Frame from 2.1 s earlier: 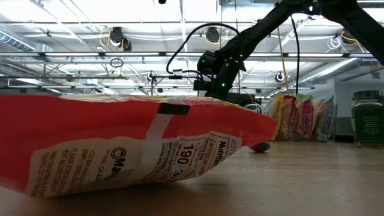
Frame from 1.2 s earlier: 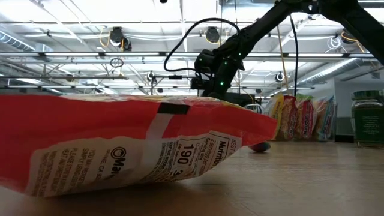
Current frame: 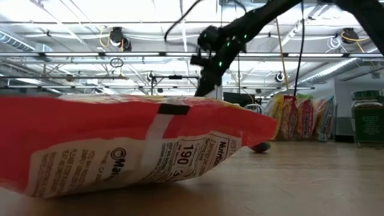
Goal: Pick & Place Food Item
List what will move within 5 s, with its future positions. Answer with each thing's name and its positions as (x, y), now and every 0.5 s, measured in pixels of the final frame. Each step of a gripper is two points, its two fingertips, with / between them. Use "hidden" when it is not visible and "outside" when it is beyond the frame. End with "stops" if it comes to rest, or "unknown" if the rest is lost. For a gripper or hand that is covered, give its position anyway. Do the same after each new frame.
small dark sachet: (259, 146) (259, 146) (259, 146) (259, 146) (259, 146) (259, 146) (259, 146) hidden (220, 59) (203, 64) (195, 94)
robot's right gripper: (193, 101)/(194, 100) (198, 40)/(195, 42) (235, 43)/(221, 48) (252, 96)/(236, 98) (280, 134)/(262, 135) (271, 144)/(254, 143) (275, 153)/(261, 152) (258, 134)/(258, 134) (231, 72)/(231, 72) (200, 61)/(200, 61) (194, 105)/(194, 105)

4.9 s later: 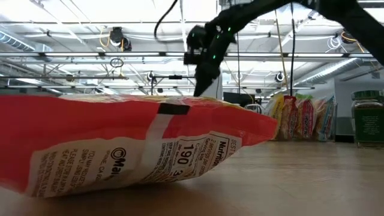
red-orange ramen packet: (120, 142) (120, 142) (120, 142) (120, 142) (120, 142) (120, 142) (120, 142) (120, 142) (120, 142) (120, 120) (146, 128)
robot's left gripper: outside outside outside outside outside outside outside (94, 70)/(107, 37) (89, 121)/(106, 95) (77, 134)/(95, 109) (103, 127)/(107, 122)
robot's right gripper: (194, 96)/(194, 96) (200, 129)/(200, 129) (196, 118)/(196, 118) (195, 58)/(196, 59) (199, 0)/(200, 10) outside outside outside outside outside outside

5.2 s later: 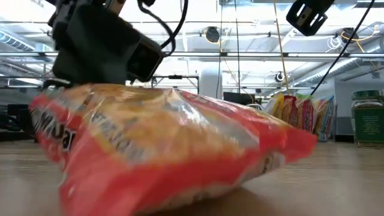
red-orange ramen packet: (163, 144) (213, 67) (256, 5) (269, 6) (284, 3) (291, 1) (287, 2) (266, 14) (245, 26) (243, 39) (248, 56)
robot's left gripper: (111, 105)/(112, 104) outside outside outside outside outside outside outside outside outside outside
robot's right gripper: outside outside outside outside outside outside outside outside outside (236, 21)/(236, 21) (253, 32)/(253, 32)

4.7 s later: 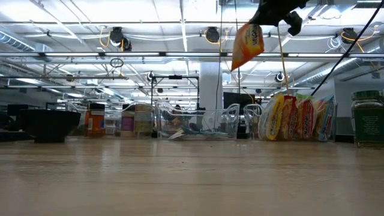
red-orange ramen packet: (247, 45) (249, 64) (254, 76) (257, 91) (258, 106) (256, 117) stops
robot's right gripper: (247, 22)/(247, 22) (251, 40)/(251, 40) (252, 53)/(252, 53) (262, 66)/(262, 66) (257, 83)/(257, 83) (251, 98)/(251, 98) (244, 103)/(246, 104) (237, 79)/(246, 80) (246, 94)/(255, 95) (240, 61)/(248, 61) (248, 4)/(254, 5)

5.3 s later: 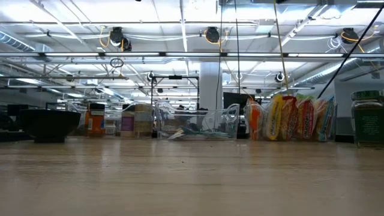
green-labelled spice jar: (368, 119) (368, 119) (368, 119) (368, 119) (363, 115) (338, 94) (295, 51) (251, 12) (230, 3) hidden hidden
robot's left gripper: outside outside outside outside outside outside outside outside (234, 8)/outside (235, 1)/outside outside
robot's right gripper: outside (334, 28)/(332, 33) (349, 47)/(344, 51) outside/(373, 89) (373, 107)/(363, 105) (371, 105)/(364, 105) (287, 24)/(285, 37) outside/(261, 13) outside outside outside

